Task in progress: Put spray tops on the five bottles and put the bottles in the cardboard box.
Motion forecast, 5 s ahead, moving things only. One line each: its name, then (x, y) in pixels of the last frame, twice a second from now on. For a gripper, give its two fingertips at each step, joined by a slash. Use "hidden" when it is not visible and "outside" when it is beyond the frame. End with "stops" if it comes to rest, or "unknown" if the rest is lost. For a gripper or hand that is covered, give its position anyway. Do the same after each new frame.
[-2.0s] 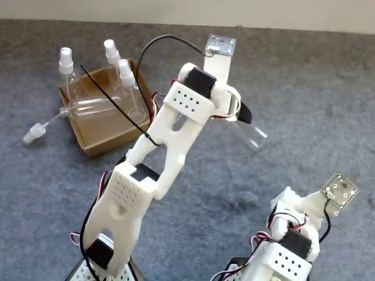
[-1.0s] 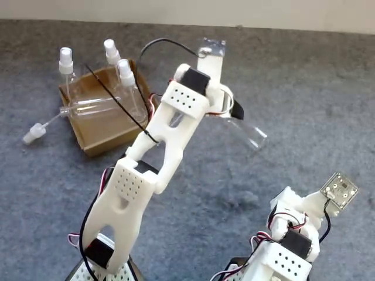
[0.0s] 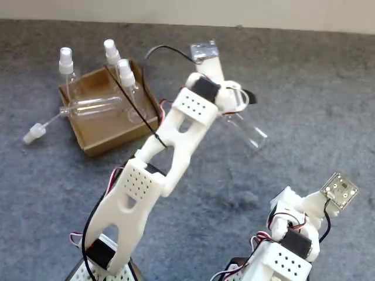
clear plastic bottle: (245, 129) (245, 129) (239, 132) (227, 133) (215, 131) (206, 97) (199, 87) (174, 115) (156, 143) (157, 144) (158, 146)
left gripper: (220, 112)/(256, 102) (224, 122)/(257, 116) (227, 126)/(255, 125) (219, 125)/(245, 129) (207, 122)/(233, 129) (200, 86)/(228, 96) (192, 73)/(224, 83) (170, 95)/(203, 109) (153, 123)/(186, 138) (152, 128)/(184, 142) (151, 133)/(183, 146)
right gripper: (275, 203)/(281, 205) (275, 203)/(281, 205) (275, 203)/(281, 205) (275, 203)/(281, 205) (275, 203)/(281, 205) (275, 203)/(281, 205) (275, 203)/(281, 205) (275, 203)/(281, 205) (271, 200)/(276, 202) (258, 193)/(264, 194) (246, 185)/(252, 187)

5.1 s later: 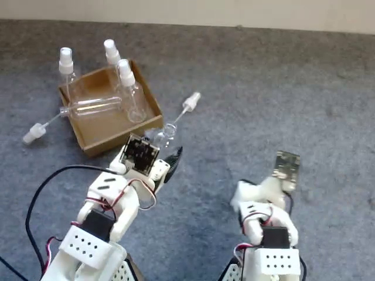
clear plastic bottle: (158, 146) (156, 145) (148, 141) (144, 139) stops
left gripper: (151, 134)/(182, 146) (148, 130)/(180, 142) (139, 126)/(173, 135) (134, 125)/(169, 132) stops
right gripper: (244, 184)/(250, 185) (226, 186)/(232, 186) (216, 190)/(221, 189) (209, 196)/(214, 193) (218, 187)/(223, 184) (224, 180)/(229, 178) (226, 178)/(231, 176) (226, 178)/(231, 175) (224, 171)/(229, 169) (217, 151)/(222, 148) (215, 151)/(221, 148)

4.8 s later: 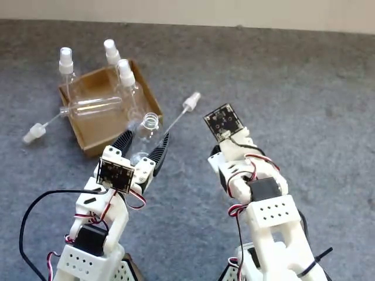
clear plastic bottle: (144, 139) (144, 139) (141, 138) (138, 137) (135, 137) (135, 138) (135, 138) (149, 148) (173, 163) (196, 179) (201, 185)
white spray top with tube: (182, 115) (182, 115) (182, 115) (182, 115) (186, 115) (195, 116) (200, 116) (216, 101) (239, 77) (262, 53) (275, 101)
left gripper: (134, 125)/(169, 132) (134, 125)/(169, 132) (129, 124)/(164, 130) (126, 123)/(161, 129) (122, 123)/(158, 128) (123, 124)/(158, 129) (123, 124)/(158, 129) (139, 133)/(173, 142) (167, 148)/(198, 162) (194, 162)/(222, 183) (200, 169)/(228, 191)
right gripper: (216, 149)/(221, 146) (215, 154)/(221, 152) (212, 132)/(225, 133) (201, 112)/(221, 115) (188, 103)/(209, 106) (186, 100)/(205, 103) (198, 99)/(211, 101) (215, 79)/(230, 80) (235, 47)/(258, 46) (255, 15)/(285, 12) (269, 67)/(299, 63)

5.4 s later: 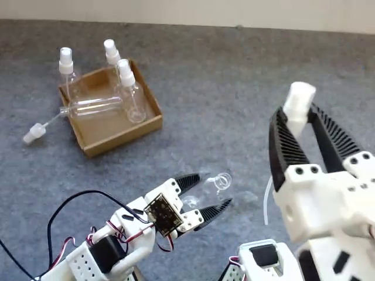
clear plastic bottle: (206, 190) (206, 190) (206, 190) (206, 190) (204, 188) (199, 180) (189, 172) (179, 164) (165, 148) (158, 138) (171, 145)
white spray top with tube: (286, 139) (273, 135) (260, 130) (247, 125) (226, 146) (214, 160) (203, 152) (191, 144) (174, 130) (161, 119) (177, 127)
left gripper: (206, 174)/(232, 198) (206, 174)/(232, 198) (206, 174)/(232, 198) (206, 174)/(232, 198) (204, 173)/(230, 197) (196, 162)/(224, 183) (185, 154)/(214, 173) (174, 146)/(204, 164) (157, 132)/(191, 144) (145, 121)/(183, 129) (160, 126)/(198, 138)
right gripper: (279, 108)/(311, 104) (268, 106)/(298, 103) (258, 104)/(285, 103) (247, 102)/(271, 102) (221, 133)/(242, 128) (209, 152)/(229, 146) (206, 159)/(223, 152) (203, 166)/(217, 158) (198, 167)/(204, 163) (189, 163)/(193, 160) (179, 165)/(183, 163)

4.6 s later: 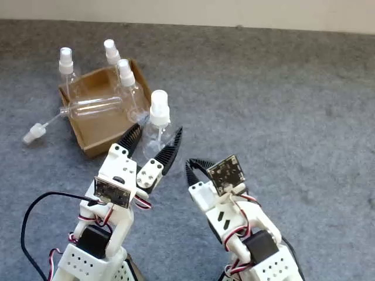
clear plastic bottle: (156, 137) (175, 147) (178, 148) (181, 149) (183, 150) (176, 147) (181, 149) (168, 141) (122, 123) (86, 103) (92, 96)
white spray top with tube: (159, 118) (181, 129) (182, 132) (183, 135) (185, 138) (177, 132) (177, 140) (163, 133) (111, 113) (70, 87) (82, 74)
left gripper: (144, 119)/(182, 126) (164, 127)/(202, 140) (166, 129)/(204, 143) (168, 131)/(206, 145) (171, 132)/(207, 148) (162, 128)/(200, 141) (165, 132)/(202, 146) (152, 128)/(188, 139) (100, 111)/(140, 112) (57, 91)/(100, 85) (69, 86)/(107, 83)
right gripper: (187, 162)/(191, 159) (177, 166)/(181, 163) (182, 164)/(186, 161) (187, 161)/(191, 158) (192, 158)/(196, 156) (164, 176)/(168, 172) (174, 170)/(178, 167) (180, 168)/(183, 165) (180, 167)/(184, 165) stops

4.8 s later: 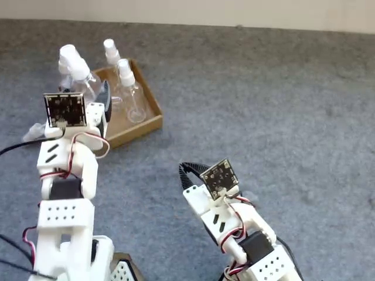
clear plastic bottle: (90, 95) (96, 97) (100, 102) (103, 109) (106, 119) stops
white spray top with tube: (79, 71) (86, 77) (92, 83) (97, 90) (102, 107) (99, 109) stops
left gripper: (66, 84)/(106, 80) (73, 89)/(109, 87) (80, 95)/(113, 93) (86, 101)/(116, 98) (89, 108)/(128, 109) (90, 110)/(132, 112) (90, 110)/(132, 112) (88, 111)/(130, 113) (84, 112)/(129, 114) (80, 124)/(128, 126) (88, 146)/(117, 147)
right gripper: (180, 164)/(183, 163) (180, 164)/(184, 162) (180, 164)/(184, 162) (180, 164)/(184, 162) (180, 164)/(183, 162) (180, 164)/(183, 162) (180, 164)/(183, 162) (180, 164)/(183, 162) (180, 164)/(183, 162) (180, 164)/(183, 162) (196, 158)/(200, 155)

